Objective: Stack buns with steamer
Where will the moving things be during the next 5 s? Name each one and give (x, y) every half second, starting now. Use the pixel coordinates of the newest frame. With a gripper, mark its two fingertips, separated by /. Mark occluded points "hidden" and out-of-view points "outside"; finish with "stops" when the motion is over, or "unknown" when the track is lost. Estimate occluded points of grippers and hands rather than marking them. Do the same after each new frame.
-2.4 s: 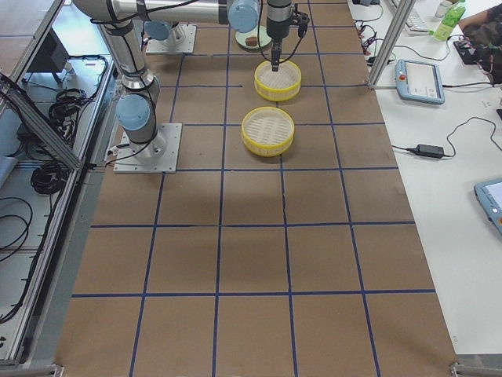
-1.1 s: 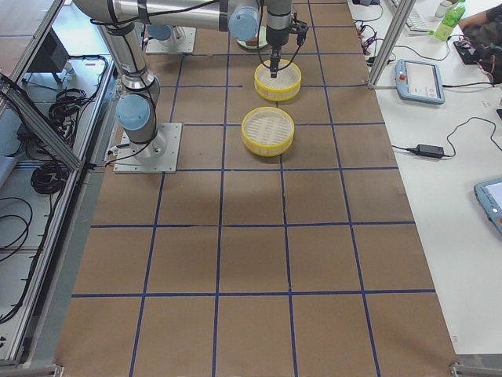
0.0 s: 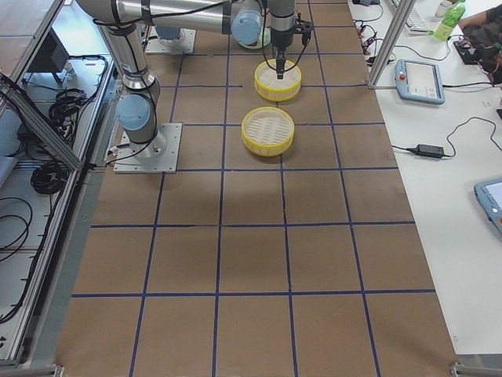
robot's left gripper: (253, 16)/(248, 23) (260, 28)/(250, 31) (257, 35)/(250, 37) (257, 32)/(256, 32) (264, 31)/(264, 32) (279, 58)/(279, 59) (281, 57)/(281, 62) (280, 56)/(281, 61) (280, 54)/(280, 60) (268, 37)/(265, 45) (255, 31)/(250, 41)

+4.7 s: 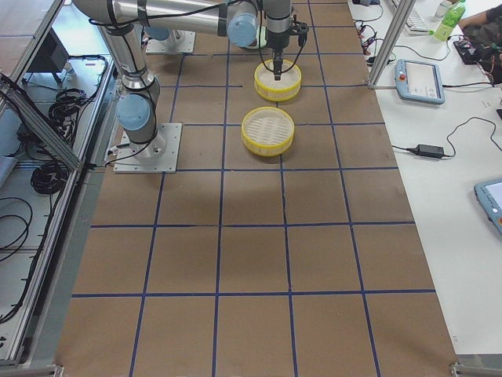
robot's left gripper: (262, 33)/(256, 42) (253, 32)/(247, 41) (251, 36)/(249, 40) (252, 37)/(251, 38) (253, 36)/(252, 37) (259, 25)/(259, 26) (263, 6)/(262, 6) (267, 1)/(266, 1) stops
robot's right gripper: (278, 64)/(277, 80) (278, 64)/(278, 80) (278, 65)/(277, 80) (276, 66)/(276, 81) (276, 66)/(275, 82) (279, 77)/(279, 93) (281, 115)/(283, 132) (274, 137)/(278, 154) (273, 141)/(277, 157) (274, 148)/(275, 153) (274, 149)/(274, 151)

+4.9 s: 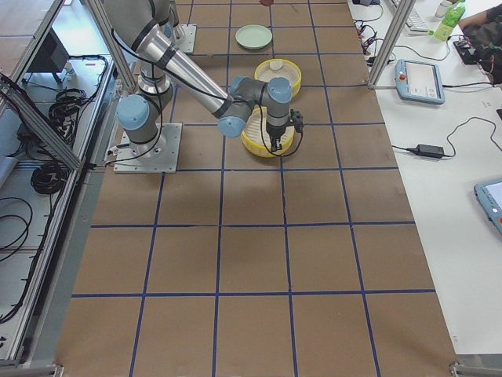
yellow steamer basket: (267, 132) (271, 117) (275, 101) (276, 88) (273, 79) (270, 69) (271, 65) (274, 66) (276, 67) stops
robot's right gripper: (274, 150)/(274, 151) (278, 146)/(278, 148) (282, 125)/(282, 126) (281, 97)/(282, 99) (274, 82)/(274, 83) (270, 78)/(270, 79) (271, 79)/(271, 80) (275, 79)/(275, 80) (278, 79)/(278, 81) stops

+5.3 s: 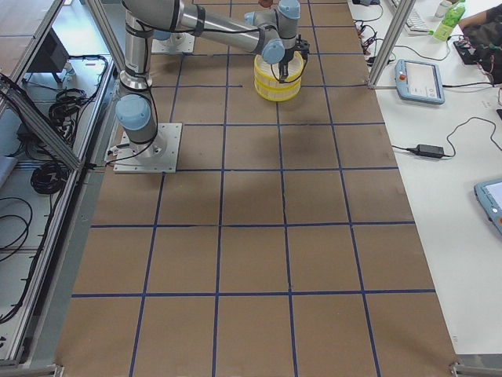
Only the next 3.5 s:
robot's left gripper: outside/(263, 0) outside/(264, 0) (267, 6)/(267, 7) (279, 28)/(279, 28) (281, 32)/(282, 34) (280, 25)/(282, 30) (275, 7)/(277, 15) outside
robot's right gripper: (281, 81)/(281, 83) (281, 81)/(281, 83) (282, 76)/(282, 84) (290, 71)/(292, 82) (293, 77)/(295, 93) (287, 58)/(289, 74) (283, 58)/(285, 73) (282, 61)/(285, 76)

